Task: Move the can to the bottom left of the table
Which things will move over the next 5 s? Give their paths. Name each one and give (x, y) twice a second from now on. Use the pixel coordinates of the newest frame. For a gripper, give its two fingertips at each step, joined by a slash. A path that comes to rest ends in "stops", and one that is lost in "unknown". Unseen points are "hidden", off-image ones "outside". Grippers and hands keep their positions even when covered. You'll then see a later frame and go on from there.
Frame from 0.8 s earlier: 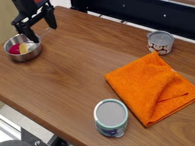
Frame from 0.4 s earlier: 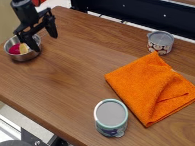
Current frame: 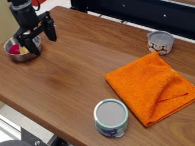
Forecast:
teal can with grey lid: (111, 118) (111, 118) (111, 118) (111, 118) (111, 118) (111, 118) (111, 118) (111, 118) (108, 119) (93, 110) (80, 101)
black robot gripper: (38, 55)/(55, 41) (52, 66)/(67, 50) (66, 78)/(80, 59) (82, 91)/(94, 69) (107, 107)/(116, 82) (121, 118)/(129, 92) (128, 126)/(136, 99) (135, 134)/(141, 106) (126, 136)/(134, 109) (107, 126)/(118, 102) (91, 117)/(104, 94)

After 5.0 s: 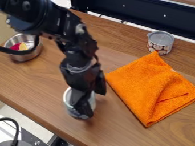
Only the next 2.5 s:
teal can with grey lid: (80, 101) (65, 95) (50, 89) (38, 83) (30, 78) (27, 76)
black robot gripper: (91, 117)/(104, 94) (76, 109)/(88, 88) (60, 103)/(73, 82) (45, 95)/(59, 76) (32, 88)/(46, 69) (31, 87)/(45, 67)

